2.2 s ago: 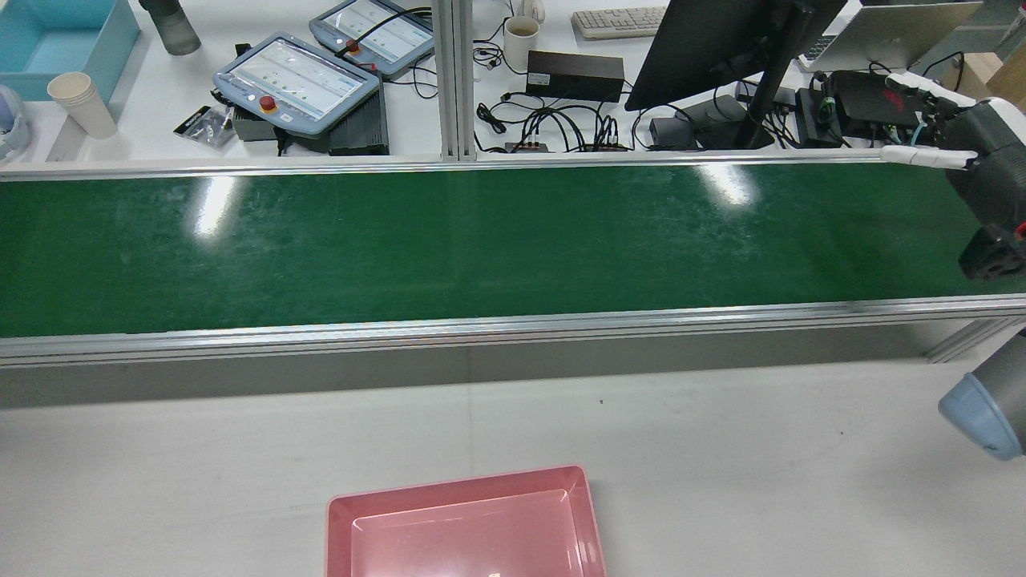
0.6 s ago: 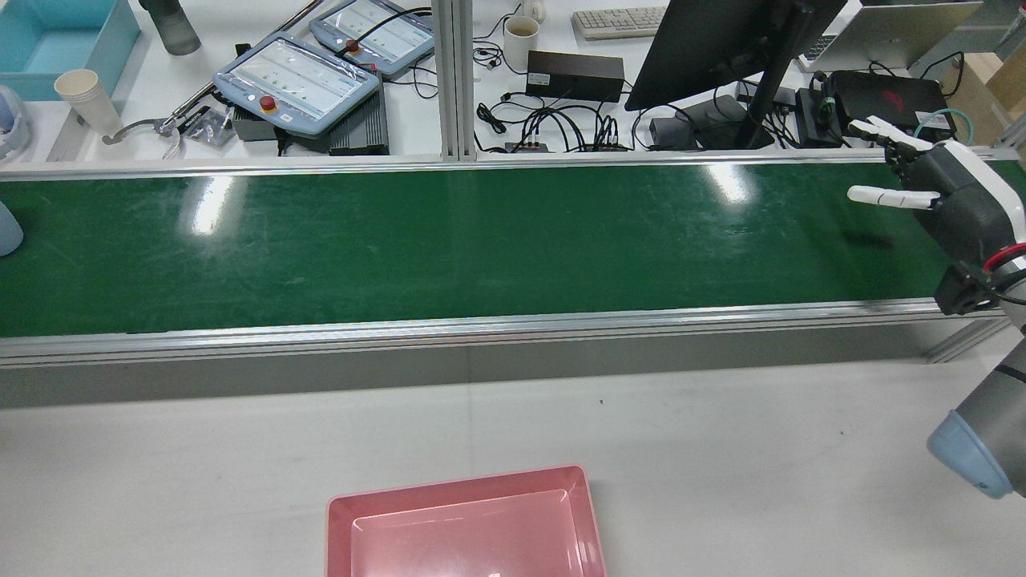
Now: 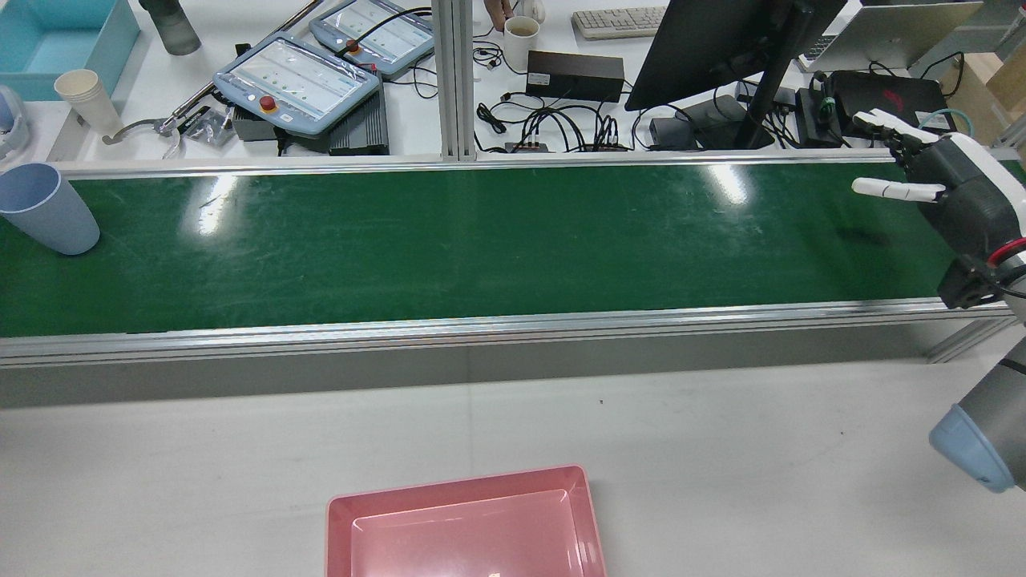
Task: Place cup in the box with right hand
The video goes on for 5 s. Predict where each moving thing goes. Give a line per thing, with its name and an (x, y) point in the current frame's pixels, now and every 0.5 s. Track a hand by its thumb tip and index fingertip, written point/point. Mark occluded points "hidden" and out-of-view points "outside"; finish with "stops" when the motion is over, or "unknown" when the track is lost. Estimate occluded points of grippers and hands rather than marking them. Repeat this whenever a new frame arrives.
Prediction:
blue plastic cup: (46, 207) (66, 207) (148, 204) (229, 201) (320, 198) (368, 197) (439, 196) (524, 193) (591, 191) (646, 190) (705, 189)
five-fingered robot hand: (853, 184)/(856, 115) (855, 184)/(858, 114) (857, 186)/(860, 113) (858, 187)/(862, 112) (856, 189)/(858, 118) (856, 189)/(857, 121) (851, 187)/(853, 122) (844, 187)/(845, 121) (834, 193)/(834, 127) (829, 196)/(827, 130) (823, 199)/(821, 134)

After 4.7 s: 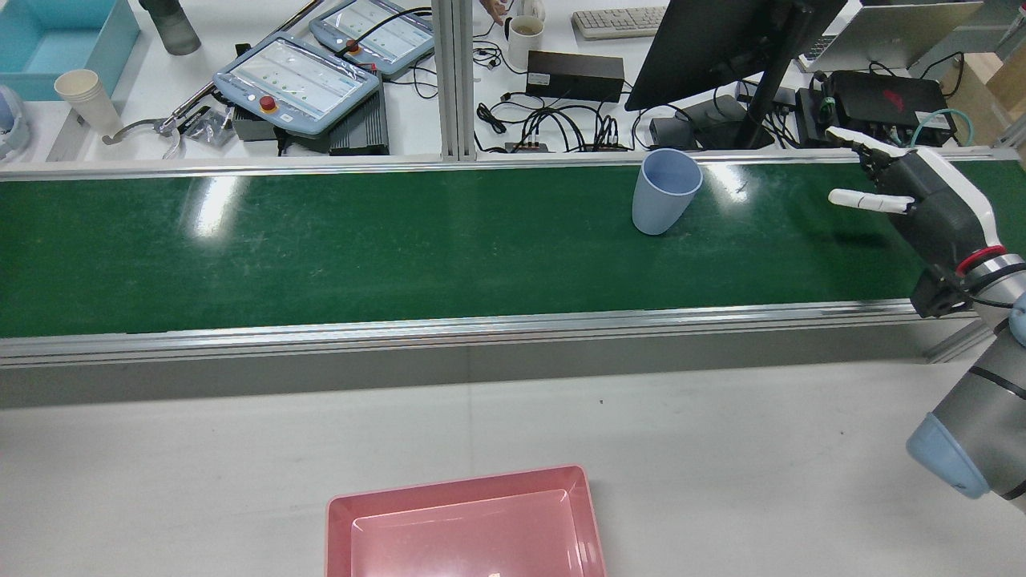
blue plastic cup: (665, 189) (728, 188) (790, 187) (829, 184) (822, 177) (781, 163) (703, 199) (599, 331) (535, 465) (531, 517) (531, 515)
five-fingered robot hand: (829, 196)/(827, 130) (820, 202)/(818, 137) (810, 207)/(807, 145) (796, 204)/(794, 154) (792, 189)/(785, 152) (756, 175)/(734, 130) (680, 225)/(643, 160) (579, 376)/(534, 288) (516, 522)/(455, 403) (540, 498)/(479, 365) (628, 339)/(596, 220)

